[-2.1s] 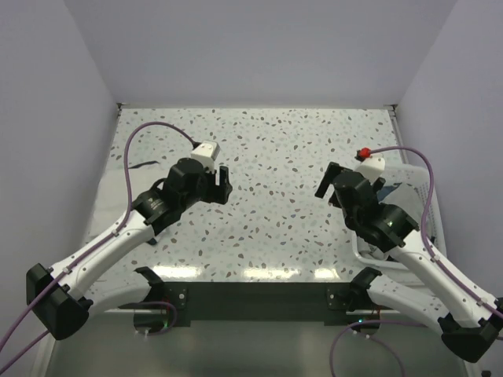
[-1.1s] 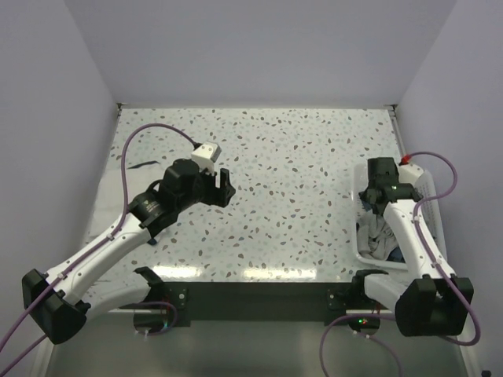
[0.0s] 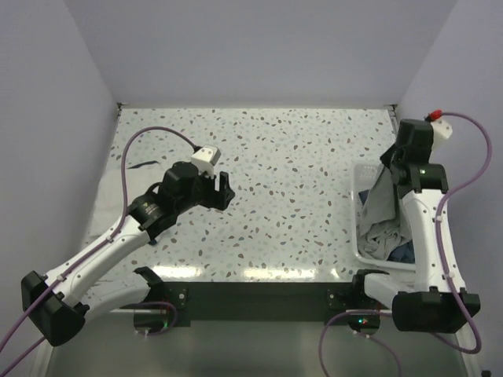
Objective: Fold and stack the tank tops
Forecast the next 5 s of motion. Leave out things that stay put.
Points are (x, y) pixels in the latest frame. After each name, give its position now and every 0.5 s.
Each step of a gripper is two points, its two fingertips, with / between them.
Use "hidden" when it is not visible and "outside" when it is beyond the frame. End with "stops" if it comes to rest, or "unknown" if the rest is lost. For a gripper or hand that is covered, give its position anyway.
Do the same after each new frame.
grey tank top: (385, 214) (329, 180) (266, 171) (274, 176) (281, 180) (281, 180) (281, 180) (281, 180) (283, 178) (288, 174) (296, 173)
robot's left gripper: (214, 187)/(234, 194) (205, 179)/(227, 184) (201, 177)/(223, 180) (207, 187)/(228, 189) (207, 192)/(227, 193) (207, 193)/(226, 193) (205, 192)/(225, 192) (206, 192)/(225, 192) (217, 197)/(235, 196) (222, 194)/(239, 192) (220, 195)/(235, 191)
robot's right gripper: (392, 156)/(392, 156) (311, 93)/(311, 93) (242, 130)/(242, 130) (273, 133)/(273, 133) (297, 165)/(308, 168) (271, 191)/(275, 192) (265, 188)/(270, 189) (268, 188)/(268, 188) (281, 167)/(281, 167) (318, 141)/(318, 141) (349, 128)/(349, 128)

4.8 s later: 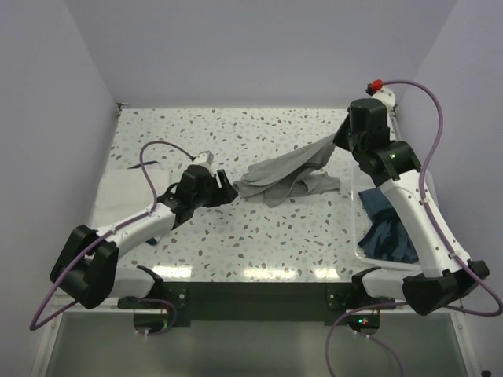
grey tank top: (292, 172) (301, 174) (304, 174) (305, 174) (305, 174) (305, 174) (304, 174) (294, 158) (285, 122) (291, 121) (271, 131)
robot's left gripper: (221, 196)/(236, 193) (228, 194)/(238, 191) (238, 196)/(248, 193) (240, 190)/(250, 190) (245, 187)/(254, 189) (247, 186)/(253, 188) (247, 178)/(247, 178) (221, 134)/(221, 134) (174, 70)/(174, 70) (150, 45)/(150, 45) (210, 36)/(210, 36)
robot's right gripper: (341, 131)/(341, 131) (355, 126)/(355, 126) (359, 129)/(359, 129) (358, 131)/(358, 131) (356, 130)/(356, 130) (355, 130)/(355, 130) (355, 132)/(355, 132) (362, 101)/(362, 101) (401, 41)/(401, 41) (447, 34)/(447, 34) (339, 23)/(339, 23)

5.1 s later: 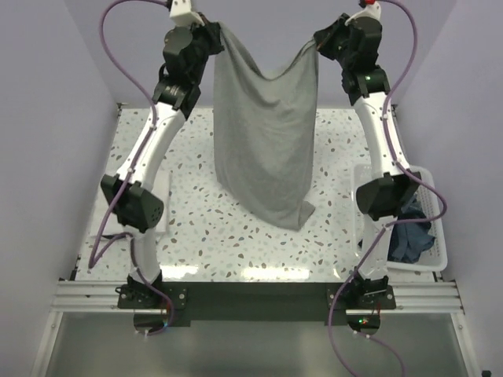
grey tank top: (265, 134) (264, 71) (258, 118) (261, 167) (260, 176) (263, 180) (263, 180) (263, 180) (263, 183) (266, 194) (266, 194)
robot's left gripper: (216, 21)/(216, 21) outside (190, 134)/(190, 134) (196, 202)/(196, 202) (194, 226)/(194, 226) (190, 233)/(197, 229) (189, 208)/(201, 202) (208, 191)/(219, 186) (208, 218)/(218, 212) (206, 234)/(217, 228) (191, 162)/(203, 154)
robot's right gripper: (318, 32)/(318, 32) outside (322, 148)/(322, 148) (326, 207)/(326, 207) (330, 228)/(330, 228) (331, 234)/(335, 236) (310, 224)/(317, 227) (269, 215)/(276, 215) (279, 227)/(286, 227) (294, 243)/(301, 243) (238, 238)/(246, 236)

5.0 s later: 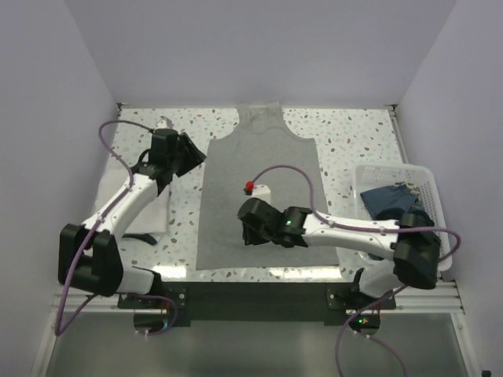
grey tank top: (266, 194) (266, 194) (266, 194) (266, 194) (268, 194) (270, 195) (270, 195) (269, 195) (263, 196) (255, 197) (260, 197)
robot's left gripper: (192, 165)/(204, 157) (169, 135)/(181, 126) (170, 135)/(182, 127) (174, 141)/(185, 132) (195, 166)/(207, 159) (201, 164)/(212, 157) (203, 158)/(211, 154) (208, 154)/(208, 154) (197, 150)/(197, 150) (193, 144)/(193, 144) (207, 137)/(207, 137)
robot's right gripper: (245, 236)/(253, 234) (191, 266)/(198, 262) (191, 266)/(198, 262) (199, 266)/(199, 266) (221, 275)/(221, 275) (225, 269)/(225, 269) (227, 269)/(227, 269) (228, 269)/(228, 269) (206, 275)/(206, 275) (194, 274)/(194, 274) (219, 269)/(219, 269)

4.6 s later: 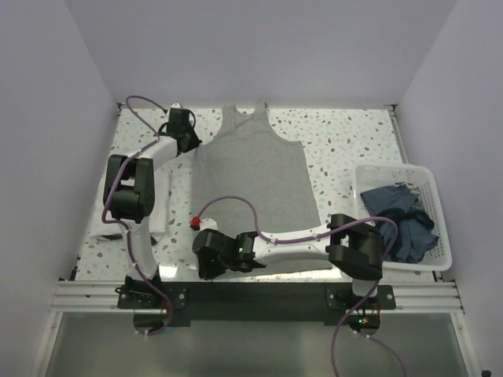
grey tank top: (256, 197) (261, 197) (266, 197) (268, 197) stops
robot's left gripper: (196, 144)/(196, 144) (210, 136)/(210, 136) (225, 138)/(225, 138) (236, 139)/(236, 139) (239, 139)/(239, 139) (243, 141)/(243, 141) (244, 144)/(244, 144) (243, 144)/(243, 144) (241, 142)/(241, 142) (242, 140)/(242, 140) (245, 146)/(248, 144)
robot's right gripper: (201, 274)/(201, 274) (224, 268)/(224, 268) (239, 267)/(239, 267) (247, 267)/(247, 267) (249, 267)/(249, 267) (254, 267)/(254, 267) (257, 268)/(257, 268) stops

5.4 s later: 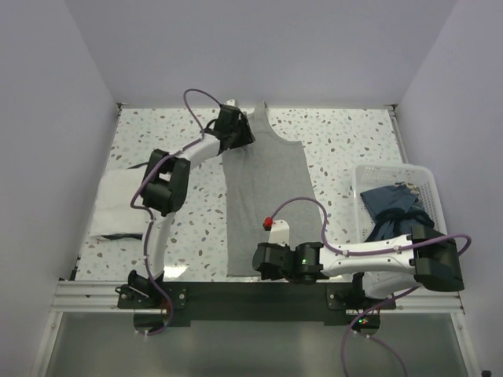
grey tank top: (270, 197) (270, 197) (270, 197) (270, 197) (270, 197) (270, 197) (258, 197) (249, 198) stops
robot's left gripper: (243, 141)/(253, 138) (209, 129)/(215, 126) (218, 146)/(224, 143) (219, 150)/(226, 148) (222, 150)/(227, 148) (224, 147)/(224, 147) (219, 141)/(220, 141) (207, 135)/(217, 132) (201, 117)/(214, 113) (248, 177)/(257, 177) (283, 221)/(290, 223)
robot's right gripper: (261, 269)/(271, 267) (218, 260)/(226, 256) (223, 271)/(230, 266) (231, 271)/(231, 271) (235, 270)/(235, 270) (233, 272)/(233, 272) (209, 269)/(209, 269) (191, 266)/(196, 264) (213, 226)/(223, 223) (286, 152)/(295, 153) (286, 153)/(294, 153)

